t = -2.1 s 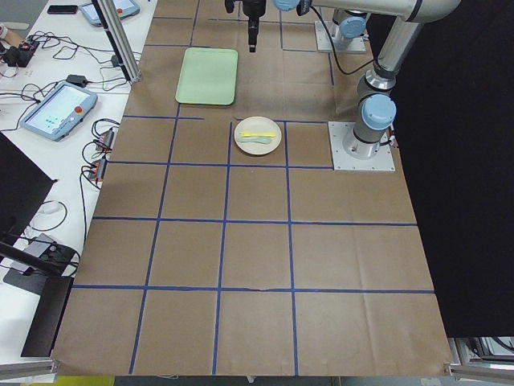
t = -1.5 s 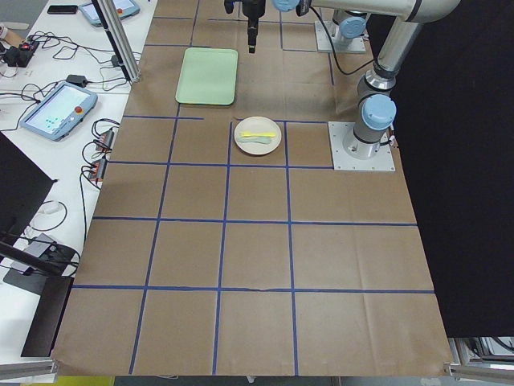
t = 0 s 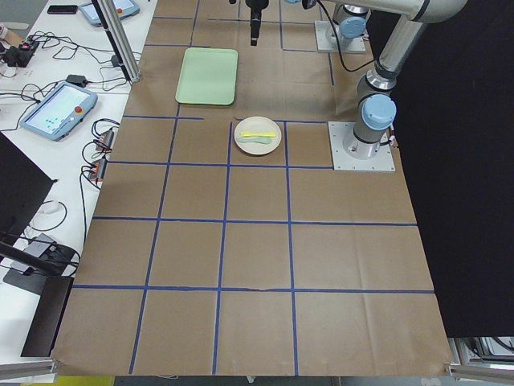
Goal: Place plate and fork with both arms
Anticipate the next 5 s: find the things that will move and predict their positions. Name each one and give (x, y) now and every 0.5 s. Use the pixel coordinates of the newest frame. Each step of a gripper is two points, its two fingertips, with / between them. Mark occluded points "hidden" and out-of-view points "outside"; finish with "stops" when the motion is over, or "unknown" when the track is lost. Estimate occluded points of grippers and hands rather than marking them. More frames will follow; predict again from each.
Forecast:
cream round plate: (258, 135) (258, 135) (258, 135) (258, 135) (258, 135) (258, 135) (258, 135) (258, 135) (258, 135) (250, 126) (238, 112)
yellow plastic fork: (258, 134) (258, 134) (258, 134) (258, 134) (258, 134) (258, 134) (258, 134) (258, 134) (258, 134) (250, 125) (238, 110)
pale green spoon: (255, 140) (255, 140) (255, 140) (255, 140) (255, 140) (255, 140) (255, 140) (255, 140) (255, 139) (248, 130) (236, 116)
robot's left gripper: (256, 51)/(256, 37) (257, 92)/(259, 76) (258, 127)/(260, 109) (259, 150)/(260, 130) (258, 160)/(258, 141) (257, 161)/(257, 147) (257, 160)/(257, 148) (257, 159)/(257, 151) (257, 156)/(256, 151) (255, 153)/(255, 152) (243, 143)/(243, 142)

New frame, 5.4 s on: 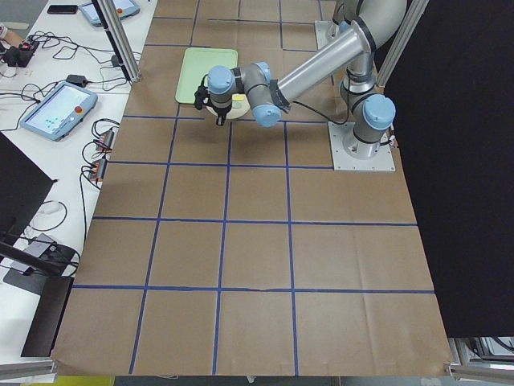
cream round plate: (227, 101) (219, 89) (211, 77) (207, 71) stops
yellow plastic fork: (227, 98) hidden hidden hidden hidden hidden hidden (209, 73) stops
pale green spoon: (226, 104) hidden hidden hidden hidden hidden hidden (207, 77) stops
robot's left gripper: (224, 120)/(224, 120) (205, 95)/(205, 94) (198, 85)/(198, 84) (201, 86)/(201, 85) (202, 87)/(203, 86) (203, 88)/(203, 87) (203, 88)/(206, 76) (213, 71)/(219, 54) (240, 47)/(246, 30) (259, 46)/(264, 29) (258, 54)/(263, 37)
robot's right gripper: outside outside outside outside outside outside outside outside outside outside (214, 15)/(214, 4)

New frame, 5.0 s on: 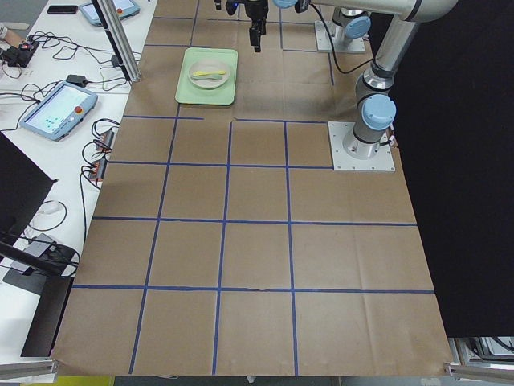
robot's left gripper: (258, 54)/(263, 38) (259, 59)/(263, 42) (258, 64)/(261, 48) (260, 68)/(262, 53) (261, 67)/(261, 51) stops
robot's right gripper: (214, 16)/(214, 5) (202, 42)/(203, 30) (201, 58)/(203, 46) (205, 66)/(205, 59) (211, 70)/(211, 64) (212, 73)/(213, 67) (213, 75)/(213, 69) stops

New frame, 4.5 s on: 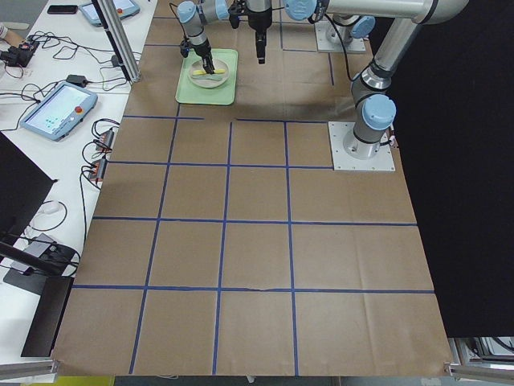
yellow plastic fork: (209, 72) (208, 71) (207, 71) (206, 66) (206, 60) (207, 52) (208, 46) (209, 49) (209, 51) stops
robot's right gripper: (212, 75)/(213, 71) (212, 74)/(212, 72) (211, 73)/(211, 71) (209, 68)/(209, 67) (207, 58)/(208, 57) (209, 47)/(209, 46) (212, 49)/(212, 48) (213, 54)/(213, 53) (212, 55)/(212, 53) (210, 47)/(211, 38) (215, 17)/(215, 7)

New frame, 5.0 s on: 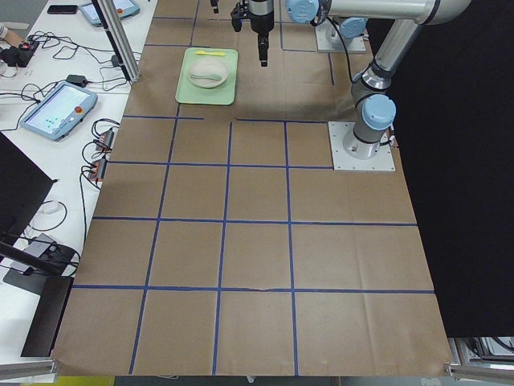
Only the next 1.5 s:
robot's right gripper: (215, 16)/(215, 6) outside outside outside

